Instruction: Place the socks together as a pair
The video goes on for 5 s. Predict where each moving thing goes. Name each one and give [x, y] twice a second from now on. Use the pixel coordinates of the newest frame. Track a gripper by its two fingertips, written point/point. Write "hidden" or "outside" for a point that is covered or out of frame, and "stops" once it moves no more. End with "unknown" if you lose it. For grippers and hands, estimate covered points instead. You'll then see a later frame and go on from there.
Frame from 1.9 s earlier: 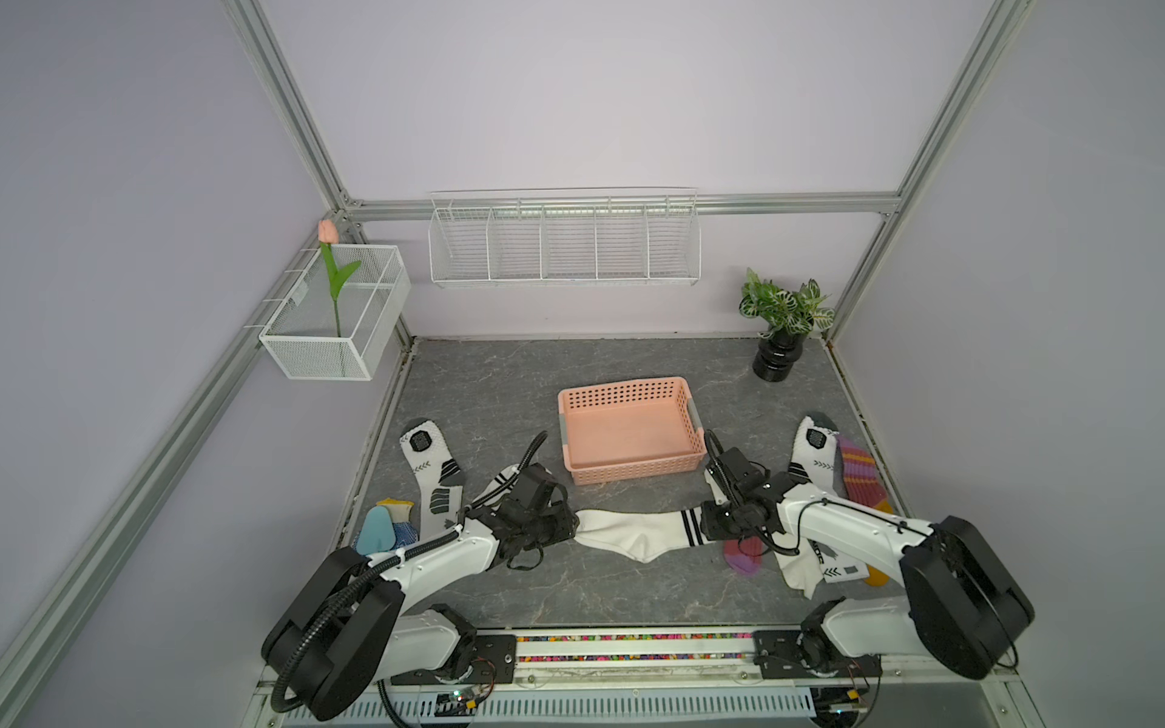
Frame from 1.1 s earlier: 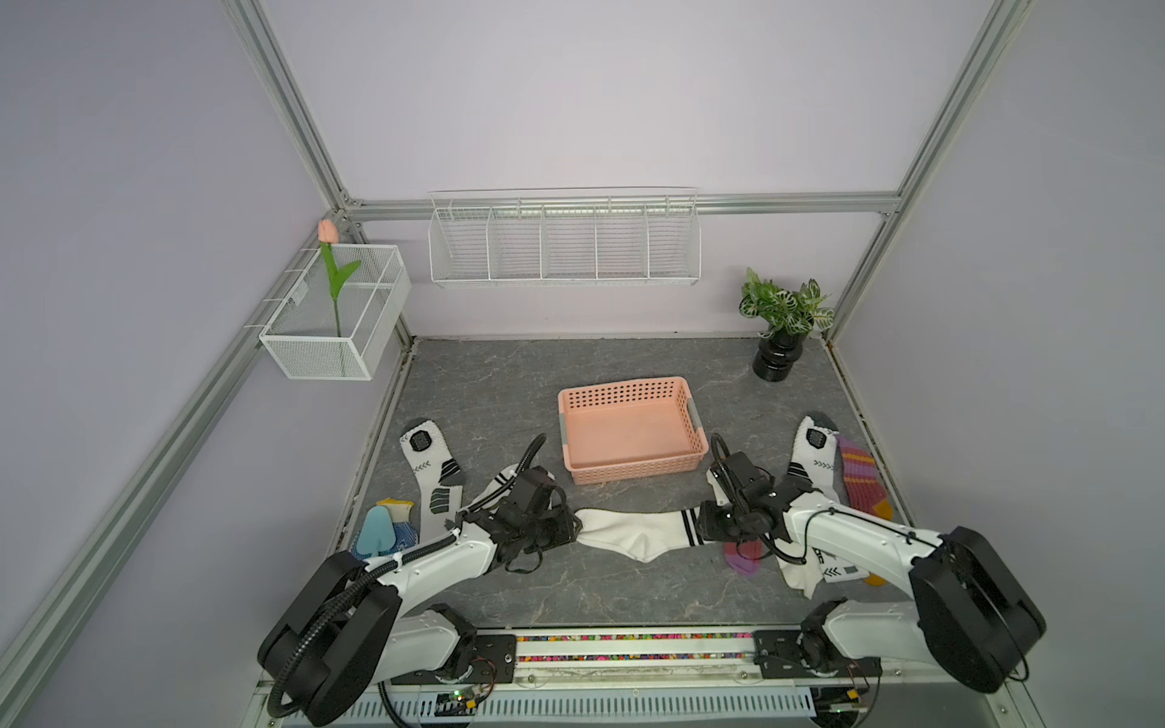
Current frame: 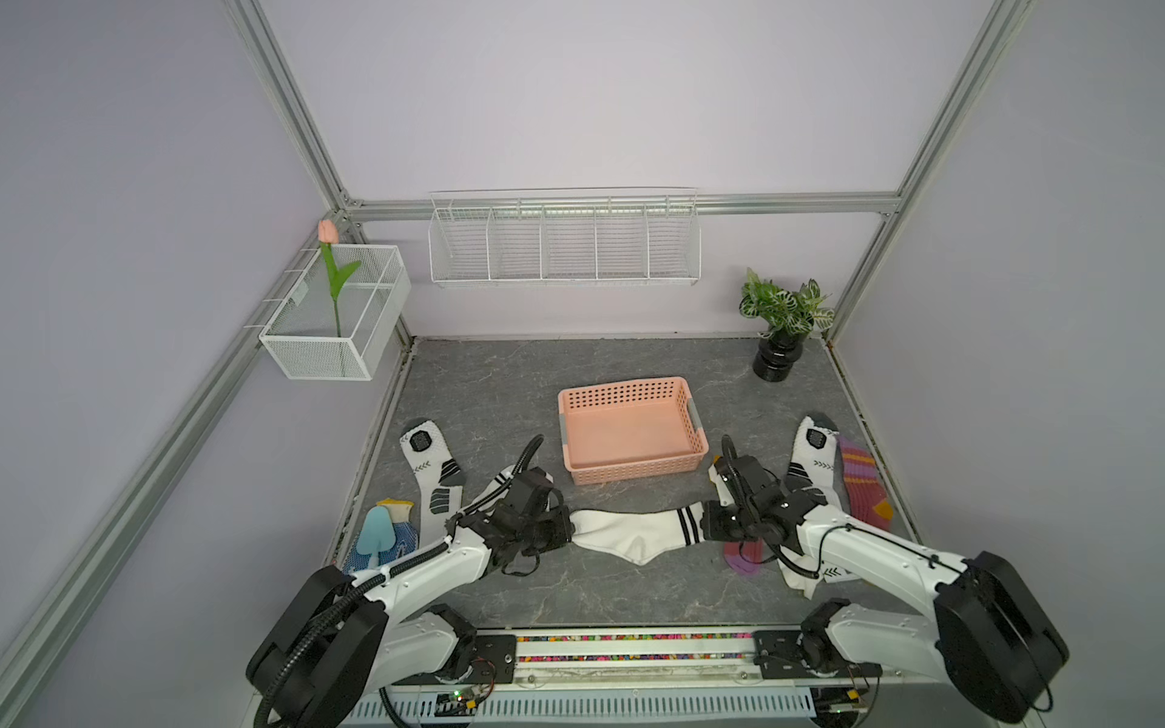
long white sock with black stripes: [639, 533] [639, 521] [642, 481] [639, 458] [634, 442] [630, 430] [629, 430] stops
robot's left gripper: [572, 530]/[573, 530] [576, 510]/[577, 510] [582, 477]/[582, 477] [585, 433]/[585, 433] [590, 420]/[591, 420] [586, 420]/[586, 420] [583, 412]/[586, 412] [573, 401]/[602, 399] [555, 401]/[581, 395] [552, 411]/[572, 405] [555, 419]/[571, 414]
robot's right gripper: [702, 524]/[703, 524] [704, 513]/[705, 513] [707, 471]/[709, 471] [693, 423]/[694, 423] [677, 408]/[678, 407] [672, 408]/[674, 408] [671, 408]/[678, 406] [667, 405]/[684, 401] [640, 418]/[645, 416] [635, 432]/[639, 430] [644, 433]/[648, 432]

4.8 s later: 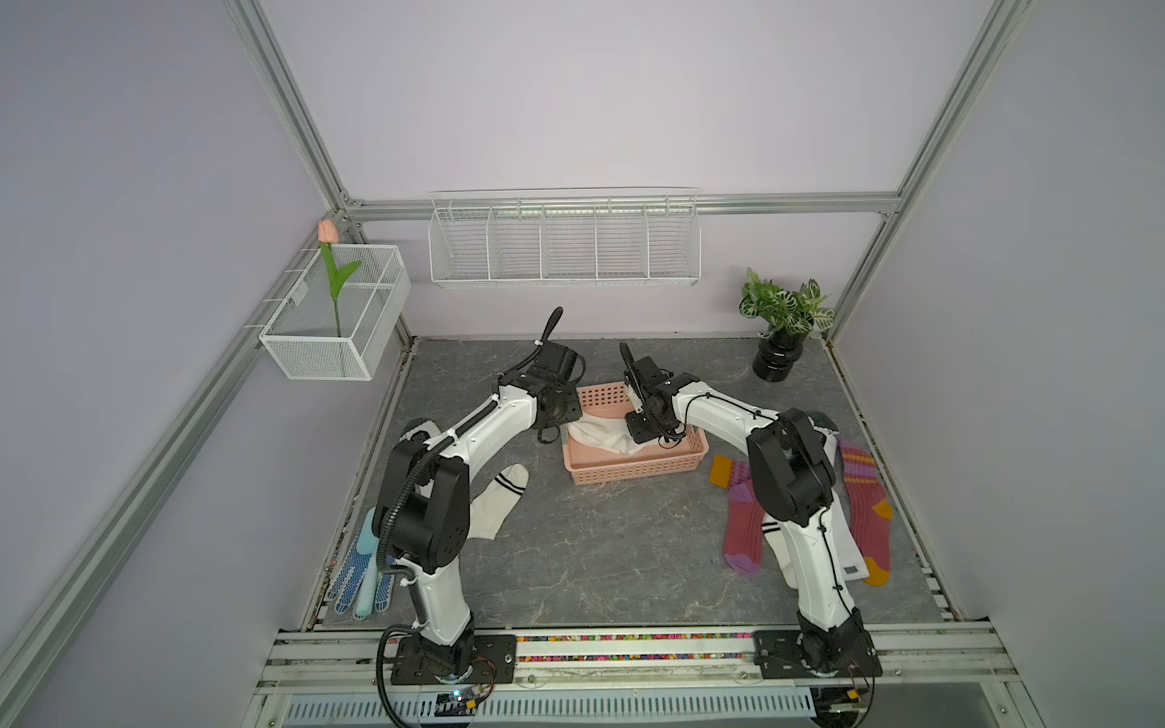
long white sock with black stripes: [621, 433] [623, 435] [627, 434] [629, 433] [630, 433] [630, 433] [625, 433] [621, 433] [620, 423] [618, 412] [617, 401]
pink plastic basket: [632, 430] [632, 430] [635, 430] [634, 430] [633, 430] [632, 430] [630, 430] [630, 430] [628, 419] [626, 408] [624, 398]
robot's left gripper: [555, 415]/[572, 411] [557, 421]/[566, 419] [602, 399]/[603, 399] [589, 429]/[590, 429] [585, 429]/[585, 429] [596, 435]/[597, 435] [593, 432]/[593, 432] [584, 382]/[586, 381] [538, 436]/[548, 433] [512, 463]/[529, 456] [501, 490]/[519, 480]
robot's right gripper: [640, 433]/[644, 431] [647, 432]/[651, 430] [648, 419]/[653, 417] [678, 428]/[683, 428] [678, 462]/[683, 461] [679, 464]/[684, 463] [670, 476]/[675, 475] [639, 481]/[642, 480] [621, 450]/[625, 450] [626, 436]/[631, 435] [693, 454]/[705, 453]

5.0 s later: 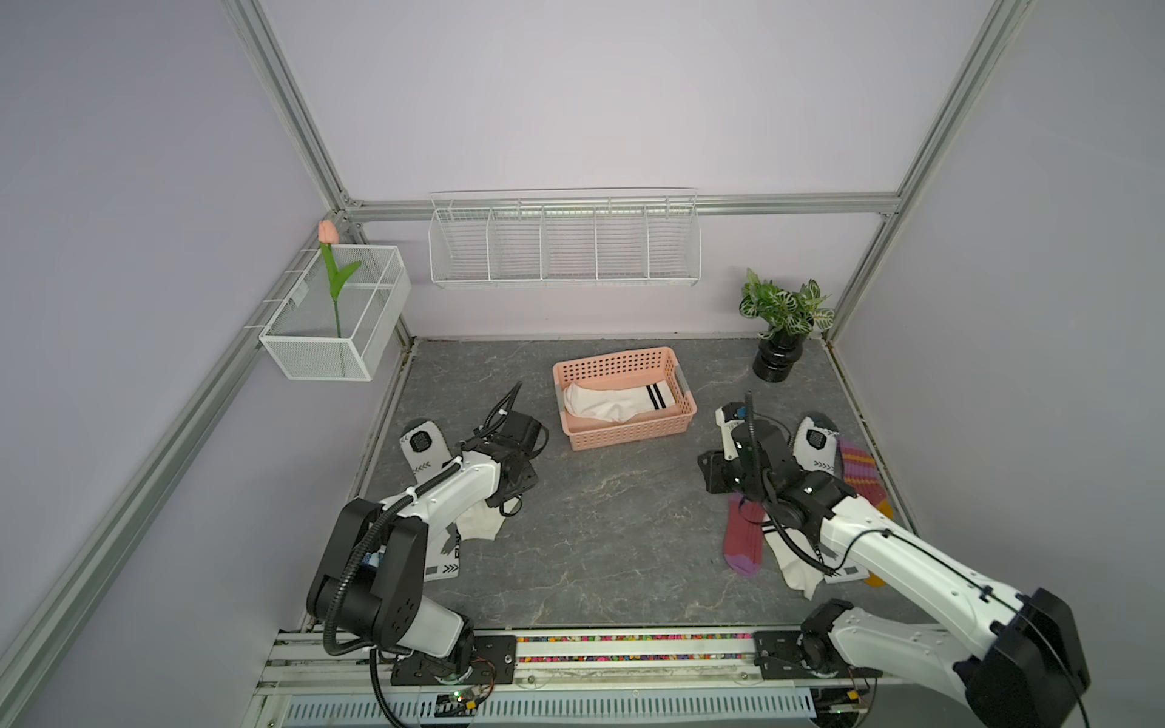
short cream sock with black stripes: [492, 504] [490, 503] [490, 502] [492, 502] [493, 502] [547, 507] [603, 525] [620, 534] stops
robot's left gripper: [501, 491]/[519, 480] [505, 490]/[523, 482] [501, 480]/[520, 472] [503, 469]/[518, 463] [514, 470]/[514, 470] [552, 469]/[553, 469] [629, 497]/[630, 497] [612, 492]/[642, 491] [556, 538]/[579, 527] [570, 543]/[588, 533] [574, 549]/[591, 538]
robot's right gripper: [699, 459]/[711, 458] [722, 483]/[737, 483] [723, 484]/[739, 484] [721, 486]/[738, 486] [721, 486]/[737, 486] [722, 489]/[738, 489] [728, 496]/[745, 497] [718, 513]/[732, 513] [668, 518]/[672, 517] [655, 514]/[657, 513] [655, 516]/[656, 516]

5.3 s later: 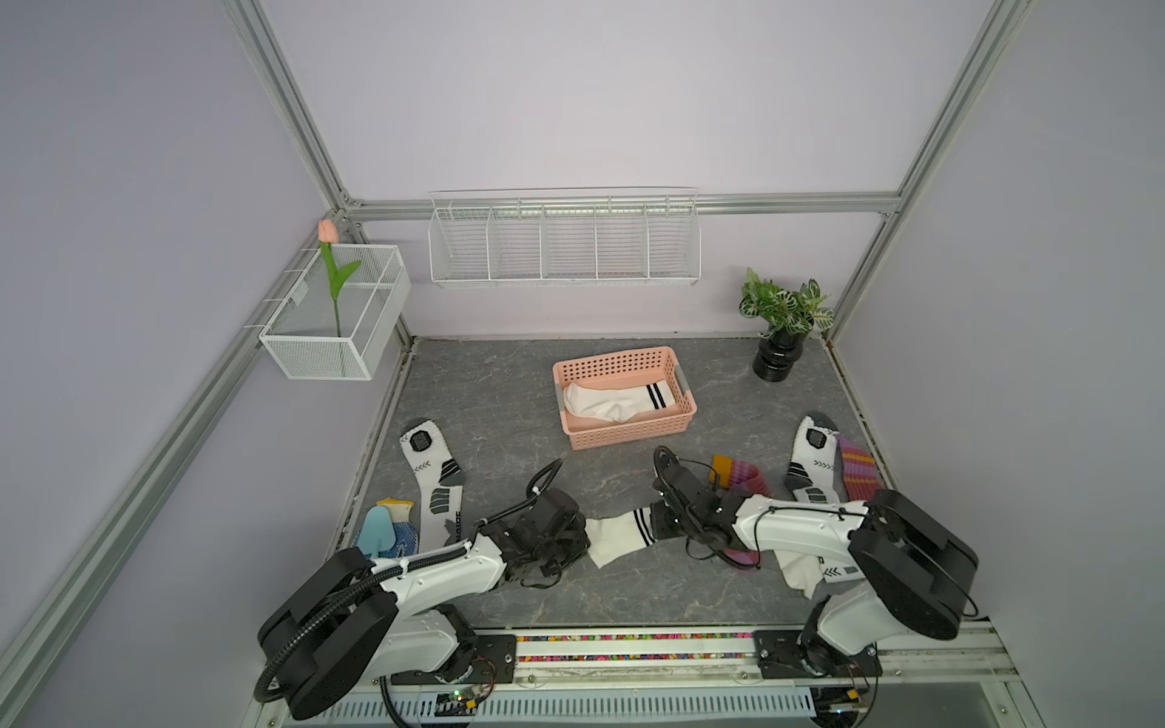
short cream sock with black stripes: [623, 533] [572, 507] [522, 482] hidden [624, 522] stops
robot's left gripper: [584, 546]/[588, 543] [567, 505]/[568, 505] [504, 497]/[504, 497] [607, 513]/[609, 512] [638, 465]/[662, 456] [589, 504]/[593, 502] [582, 521]/[583, 520] [581, 527]/[582, 527] [597, 504]/[606, 498] [561, 503]/[580, 492] [549, 504]/[568, 492]
robot's right gripper: [655, 516]/[656, 516] [649, 499]/[668, 495] [689, 503]/[717, 498] [713, 507]/[745, 504] [722, 511]/[752, 510] [666, 516]/[680, 514] [646, 513]/[655, 512] [656, 509]/[665, 509] [673, 478]/[692, 479] [783, 497]/[802, 511] [778, 500]/[793, 511]

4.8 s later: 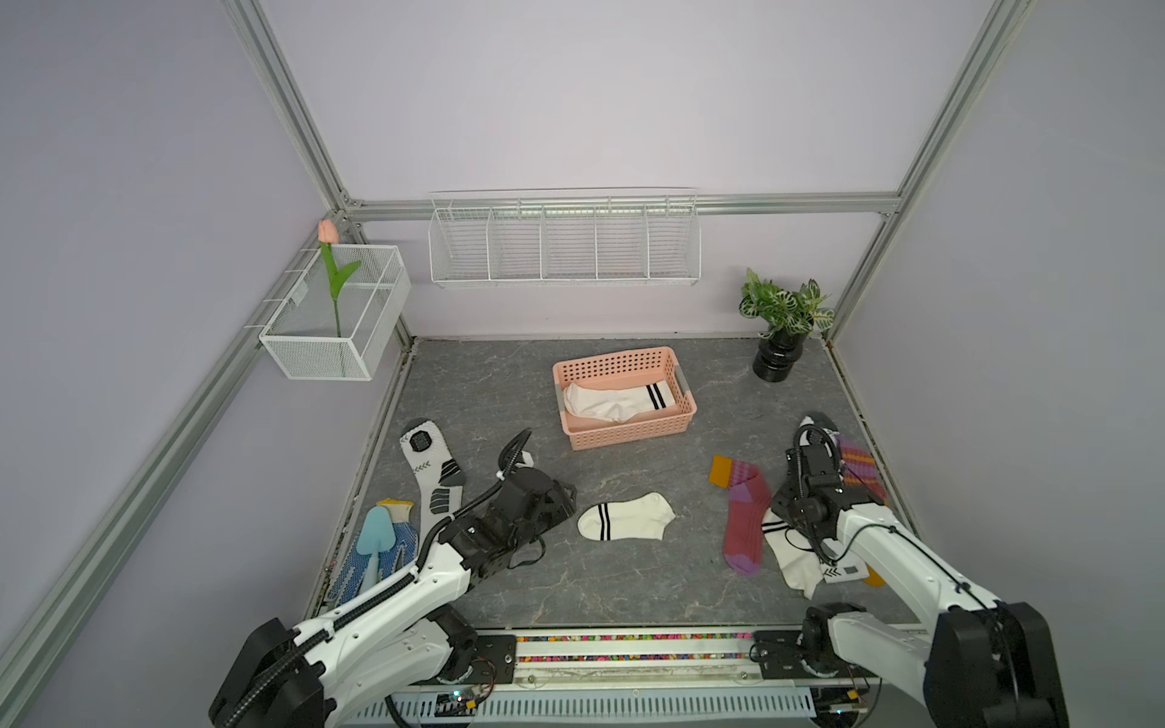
short cream sock with black stripes: [792, 550] [792, 550] [790, 545] [772, 524] [725, 506] [696, 497] [693, 498] [694, 499] [698, 499] [710, 493] [648, 525]
robot's left gripper: [555, 501]/[574, 489] [547, 504]/[566, 492] [541, 513]/[560, 502] [547, 512]/[567, 501] [582, 497]/[602, 487] [628, 485]/[643, 478] [680, 468]/[690, 465] [692, 479]/[698, 477] [705, 478]/[706, 478] [730, 468]/[731, 468] [627, 503]/[627, 502]
robot's right gripper: [784, 506]/[799, 517] [775, 500]/[788, 511] [779, 508]/[784, 513] [792, 479]/[793, 480] [738, 473]/[739, 473] [696, 471]/[697, 472] [697, 471]/[698, 472] [699, 471]/[701, 471] [707, 471]/[724, 476] [763, 479]/[789, 488] [731, 497]/[756, 502]

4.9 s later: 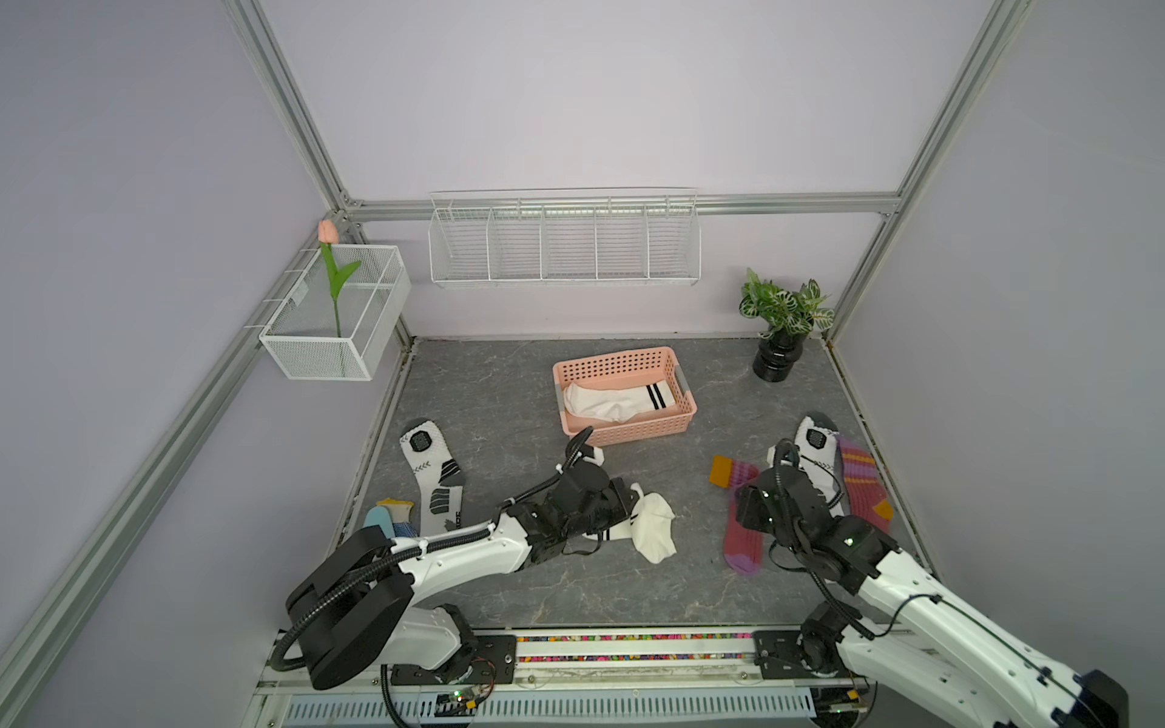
short cream sock with black stripes: [650, 524] [639, 530] [637, 530] [637, 530] [635, 531] [637, 521] [641, 479] [633, 471] [624, 470] [628, 466] [633, 486]
robot's left gripper: [636, 497]/[637, 496] [607, 508]/[608, 508] [605, 513]/[606, 513] [606, 515]/[607, 514] [606, 512]/[607, 512] [618, 509]/[618, 509] [650, 452]/[650, 451] [633, 441]/[634, 440] [625, 438]/[625, 438] [628, 438]/[628, 438] [564, 460]/[593, 430]
robot's right gripper: [737, 492]/[763, 497] [691, 519]/[715, 522] [669, 546]/[687, 545] [666, 546]/[669, 546] [665, 523]/[668, 523] [660, 540]/[675, 539] [652, 531]/[684, 504] [637, 512]/[670, 484] [609, 506]/[644, 474] [610, 493]/[650, 468] [641, 479]/[642, 478]

